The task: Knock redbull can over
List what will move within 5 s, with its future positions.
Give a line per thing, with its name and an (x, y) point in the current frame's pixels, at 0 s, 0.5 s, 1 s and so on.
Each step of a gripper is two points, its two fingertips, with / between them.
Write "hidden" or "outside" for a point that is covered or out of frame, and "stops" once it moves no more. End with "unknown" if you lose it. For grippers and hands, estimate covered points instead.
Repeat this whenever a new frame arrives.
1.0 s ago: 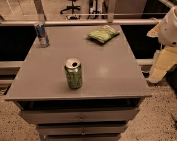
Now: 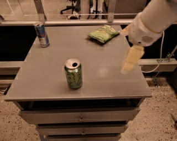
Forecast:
blue and silver Red Bull can: (42, 35) (42, 35) (42, 35) (42, 35) (42, 35) (42, 35) (41, 35) (41, 35) (43, 34) (51, 28) (61, 25)
robot gripper: (124, 72)/(121, 33) (100, 57)/(99, 23) (89, 53)/(91, 20) (79, 52)/(83, 20) (64, 49)/(71, 21) (50, 46)/(60, 21) (42, 42)/(53, 23) (33, 38)/(45, 24) (35, 33)/(40, 28) (44, 27)/(49, 22) (54, 25)/(58, 19)

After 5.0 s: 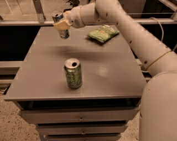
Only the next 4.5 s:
blue and silver Red Bull can: (61, 25) (70, 30) (76, 39) (77, 44) (76, 48) (74, 52) (73, 56) (73, 59) (72, 58) (73, 57)
robot gripper: (54, 25)/(58, 19) (65, 32)/(67, 25) (72, 43)/(71, 34) (74, 49)/(73, 40) (73, 53)/(72, 44) (72, 59)/(69, 45) (74, 60)/(70, 44) (78, 60)/(73, 41) (84, 58)/(80, 30) (91, 53)/(92, 23)

